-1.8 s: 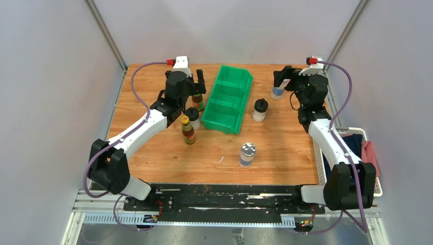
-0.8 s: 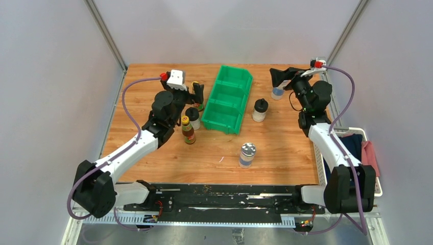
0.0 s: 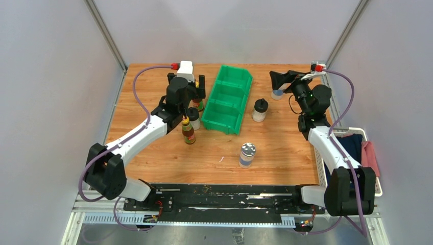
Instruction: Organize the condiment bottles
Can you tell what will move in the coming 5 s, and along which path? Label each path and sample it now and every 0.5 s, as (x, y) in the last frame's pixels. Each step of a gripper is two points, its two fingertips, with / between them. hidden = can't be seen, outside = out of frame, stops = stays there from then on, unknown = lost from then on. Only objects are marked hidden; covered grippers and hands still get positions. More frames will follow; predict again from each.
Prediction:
robot's left gripper: (183, 82)/(202, 83) (186, 87)/(206, 90) (187, 85)/(205, 87) (188, 85)/(206, 86) (189, 86)/(204, 87) (191, 86)/(202, 86) (193, 87)/(201, 88) (193, 87)/(200, 87) (186, 85)/(203, 86) (191, 76)/(208, 77) (186, 65)/(204, 65)
robot's right gripper: (271, 71)/(288, 70) (271, 71)/(288, 70) (271, 72)/(288, 71) (271, 72)/(287, 72) (271, 72)/(287, 72) (271, 72)/(287, 72) (271, 72)/(287, 72) (271, 72)/(287, 72) (270, 74)/(286, 73) (271, 77)/(288, 78) (271, 80)/(287, 81)

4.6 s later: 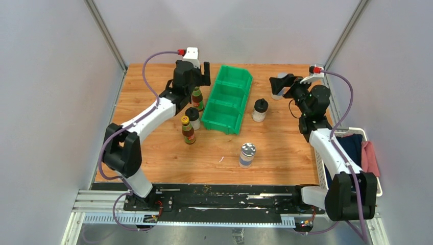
robot's left gripper: (191, 71)/(208, 72) (186, 71)/(203, 71) (185, 84)/(202, 84) (187, 94)/(202, 94) (187, 89)/(202, 88) (188, 89)/(201, 88) (189, 87)/(201, 87) (191, 86)/(202, 86) (193, 86)/(201, 86) stops

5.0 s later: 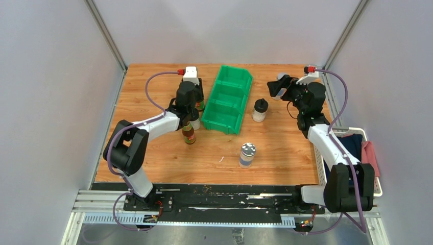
yellow-capped brown sauce bottle: (198, 97) (198, 97) (199, 87) (202, 76) (210, 71) (219, 67) (226, 66) stops
robot's left gripper: (195, 86)/(201, 86) (194, 84)/(200, 84) (196, 73)/(202, 73) (198, 58)/(205, 58) (208, 53)/(215, 54) (219, 47)/(225, 48) (224, 50)/(230, 51) (225, 53)/(231, 54) (227, 52)/(232, 53) (227, 53)/(232, 55) (227, 55)/(232, 58)
robot's right gripper: (269, 82)/(284, 84) (268, 82)/(284, 84) (268, 81)/(283, 83) (268, 77)/(284, 79) (268, 75)/(284, 78) (267, 73)/(283, 75) (267, 70)/(283, 72) (266, 70)/(281, 72) stops

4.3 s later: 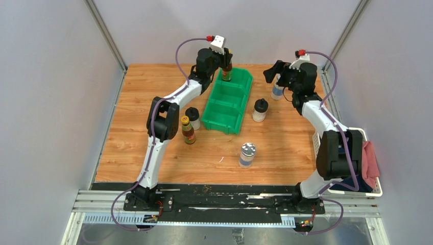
robot's left gripper: (227, 52)/(232, 54) (227, 54)/(232, 56) (226, 57)/(232, 59) (226, 58)/(231, 60) (226, 57)/(231, 59) (222, 52)/(235, 57) (220, 52)/(236, 58) (210, 34)/(230, 40) (177, 56)/(197, 58) (173, 82)/(193, 85) (143, 88)/(166, 93)
robot's right gripper: (264, 72)/(280, 74) (264, 72)/(280, 74) (264, 72)/(279, 74) (263, 73)/(279, 74) (263, 73)/(278, 75) (263, 73)/(278, 75) (263, 72)/(278, 73) (261, 72)/(278, 70) (223, 102)/(235, 87) (208, 125)/(217, 106) (198, 130)/(206, 112)

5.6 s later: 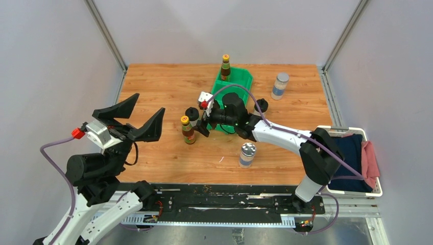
robot's left gripper: (141, 92)/(165, 106) (147, 93)/(170, 109) (149, 93)/(172, 109) (152, 92)/(175, 108) (153, 92)/(176, 108) stops
robot's right gripper: (192, 128)/(199, 110) (188, 129)/(194, 110) (183, 127)/(188, 108) (183, 130)/(187, 112) (182, 131)/(186, 114) (182, 133)/(185, 118) (180, 132)/(183, 118) (180, 129)/(182, 120) stops

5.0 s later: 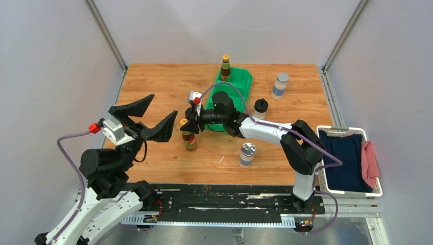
yellow-capped brown sauce bottle: (188, 135) (192, 123) (204, 103) (225, 77) (238, 69) stops
robot's right gripper: (180, 129)/(181, 123) (181, 119)/(183, 112) (192, 99)/(196, 92) (221, 58)/(228, 55) (232, 53)/(239, 51) (241, 48)/(248, 47) (240, 54)/(247, 53) (239, 53)/(245, 53) (237, 57)/(243, 56) stops

